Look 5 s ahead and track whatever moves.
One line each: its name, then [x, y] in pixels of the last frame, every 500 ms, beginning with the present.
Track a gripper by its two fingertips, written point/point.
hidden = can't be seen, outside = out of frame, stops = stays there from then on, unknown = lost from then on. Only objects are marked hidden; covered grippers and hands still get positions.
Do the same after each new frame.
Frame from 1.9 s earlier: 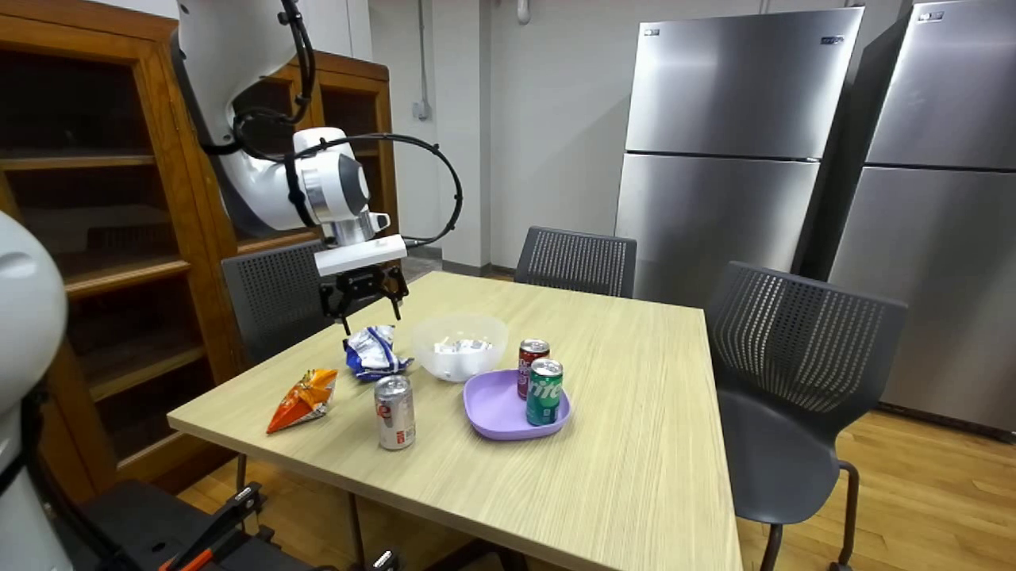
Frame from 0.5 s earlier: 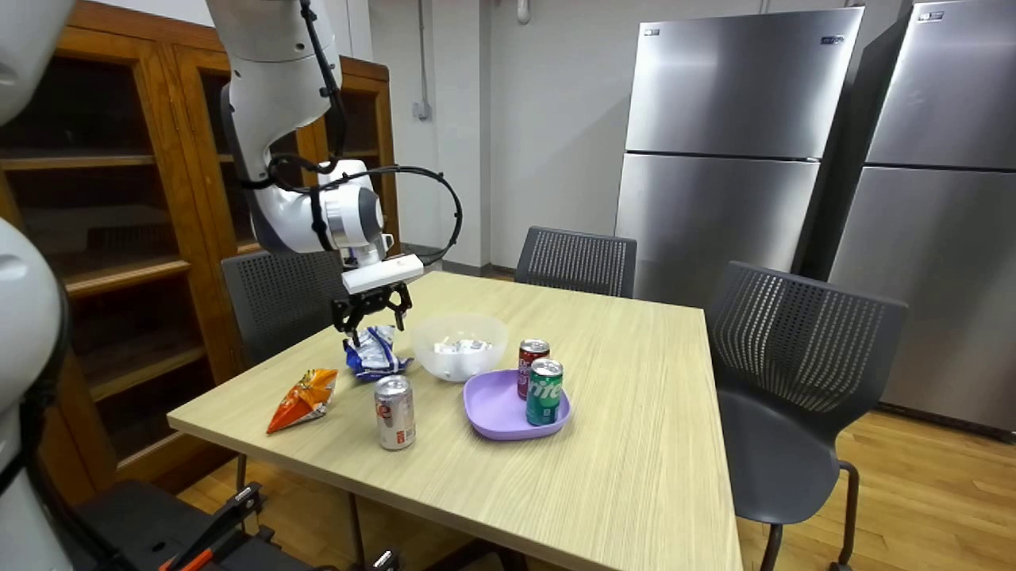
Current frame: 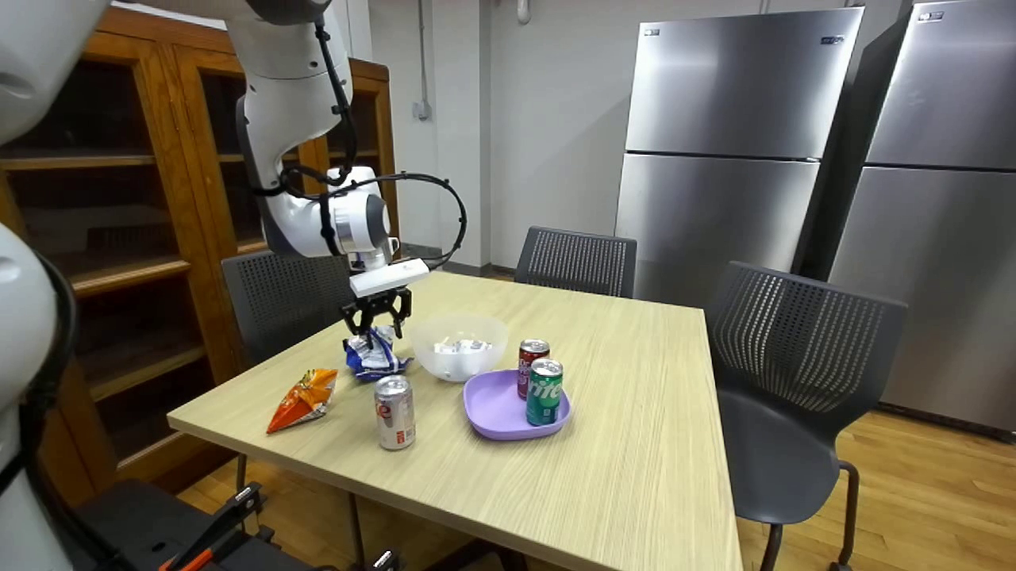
blue and white snack bag: [375, 354] [381, 352] [382, 347] [382, 319] [399, 295] [428, 293] [453, 303] [456, 325] stops
gripper: [398, 335]/[371, 346] [390, 342]/[387, 344] [388, 339]/[388, 339] [388, 310]/[387, 310] [400, 285]/[400, 285] [432, 284]/[431, 284] [456, 295]/[455, 295] [459, 318]/[459, 318] [459, 332]/[458, 332] [462, 329]/[452, 332] [470, 305]/[438, 316]

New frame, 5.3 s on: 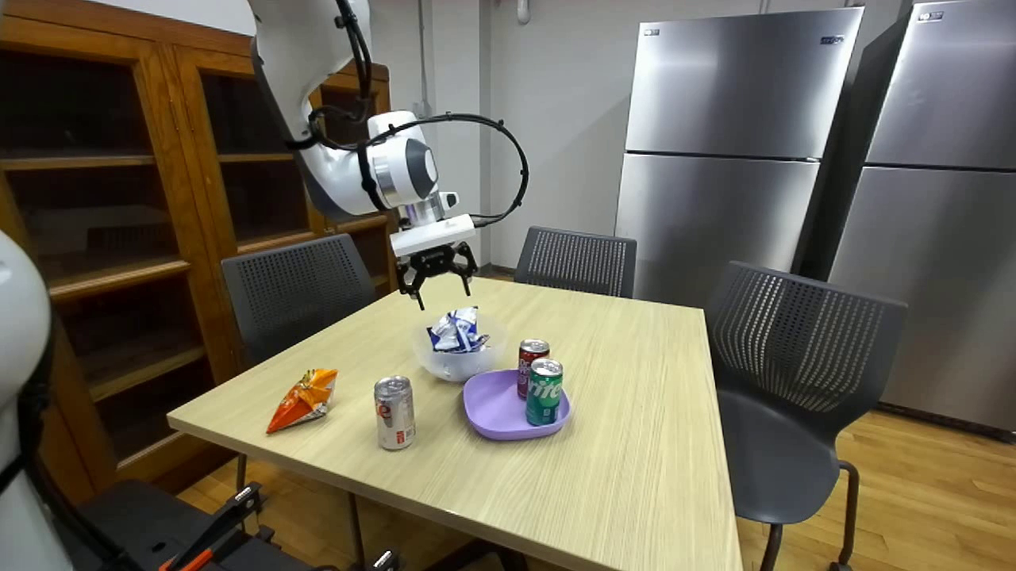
gripper: [465, 294]/[424, 308] [423, 306]/[378, 321] [375, 332]/[325, 348] [355, 343]/[302, 359] [356, 344]/[303, 361] [340, 346]/[287, 364] [324, 359]/[268, 377] [321, 374]/[265, 391] [321, 380]/[279, 393] [308, 384]/[299, 387] [305, 381]/[304, 381]

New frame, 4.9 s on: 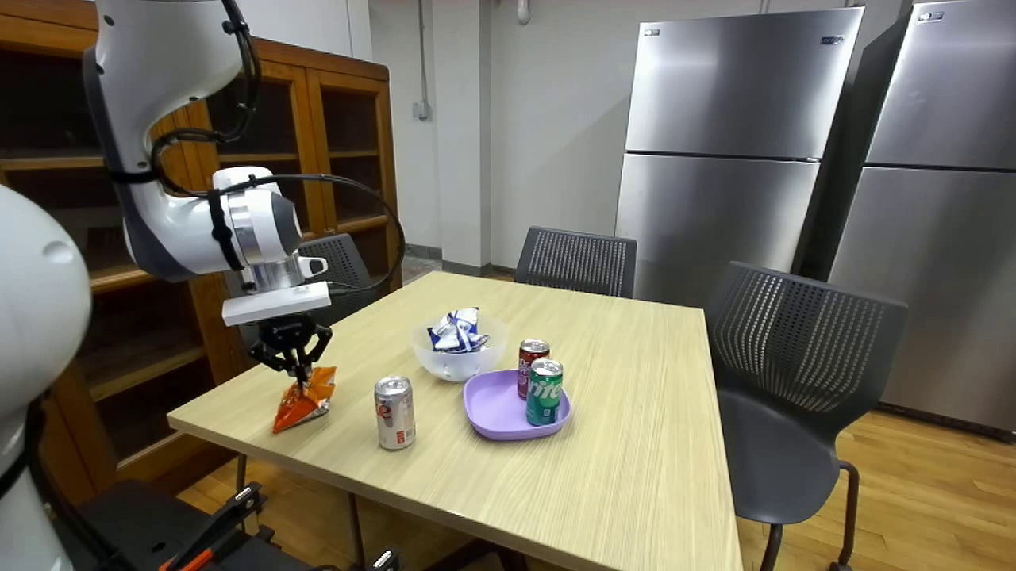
orange snack bag: [305, 400] [306, 364] [325, 319] [363, 293] [405, 298] [435, 311] [445, 319] stops
gripper: [305, 384]/[305, 384] [303, 354]/[302, 354] [321, 303]/[320, 303] [358, 280]/[358, 280] [404, 286]/[404, 286] [431, 301]/[431, 301] [444, 310]/[443, 310] [446, 312]/[446, 312] [444, 325]/[444, 325] [444, 326]/[437, 328] [450, 311]/[421, 318]

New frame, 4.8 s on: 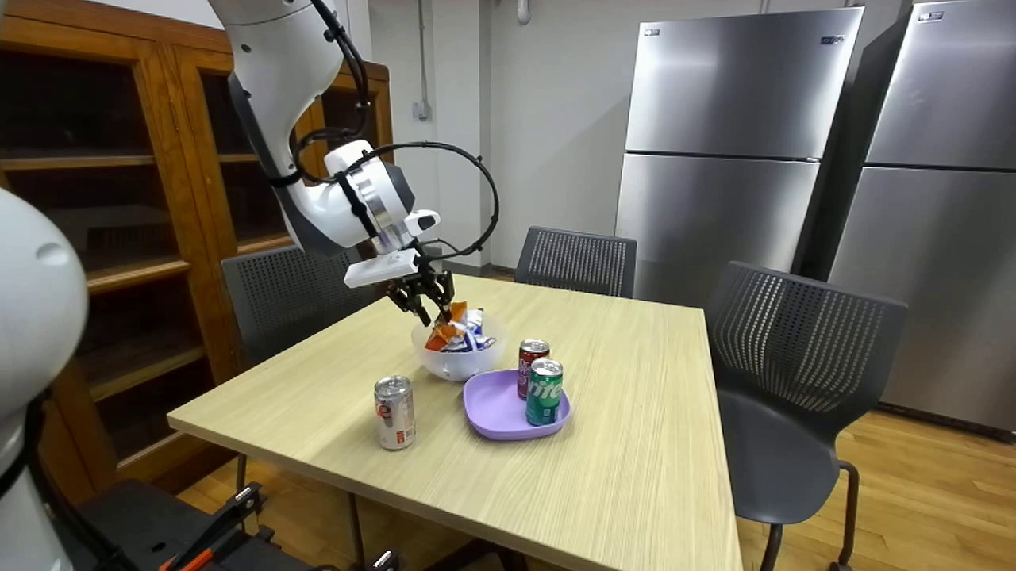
gripper: [448, 318]/[429, 323] [449, 299]/[410, 310] [434, 304]/[392, 316] [415, 327]/[368, 338] [416, 342]/[366, 350] [413, 358]/[361, 365] [414, 377]/[361, 383] [413, 404]/[360, 407] [414, 403]/[362, 406] [409, 403]/[374, 405] [410, 393]/[375, 394]

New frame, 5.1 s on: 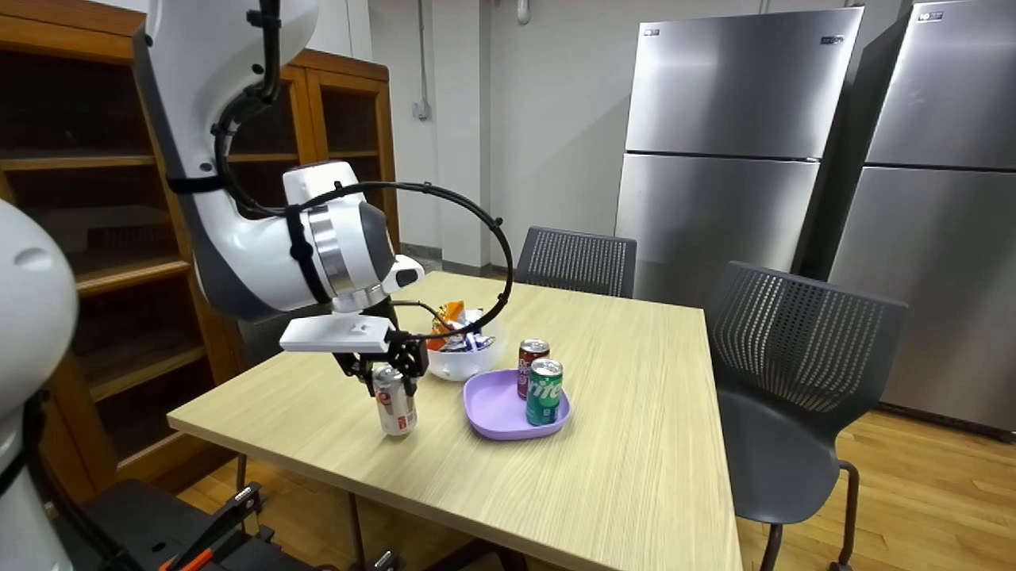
silver Diet Coke can: [395, 401] [411, 395] [427, 388] [441, 380] [454, 370] [475, 363] [491, 360] [494, 364] [494, 372] [491, 382] [492, 387]
gripper: [411, 391]/[376, 392] [427, 385]/[392, 384] [447, 382]/[412, 379] [456, 374]/[422, 370] [471, 366]/[437, 361] [491, 359]/[460, 352] [512, 356]/[480, 348] [510, 366]/[478, 356] [510, 373]/[479, 364] [509, 380]/[477, 373] [508, 385]/[477, 378]

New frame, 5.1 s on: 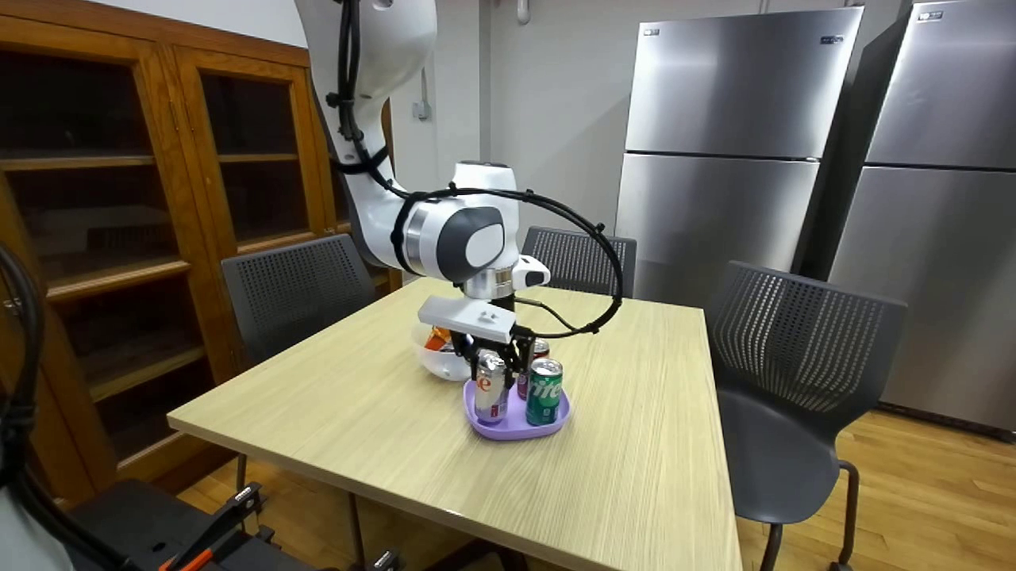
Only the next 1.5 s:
gripper: [509, 386]/[477, 379] [517, 379]/[470, 369] [516, 355]/[467, 348] [500, 337]/[449, 332]

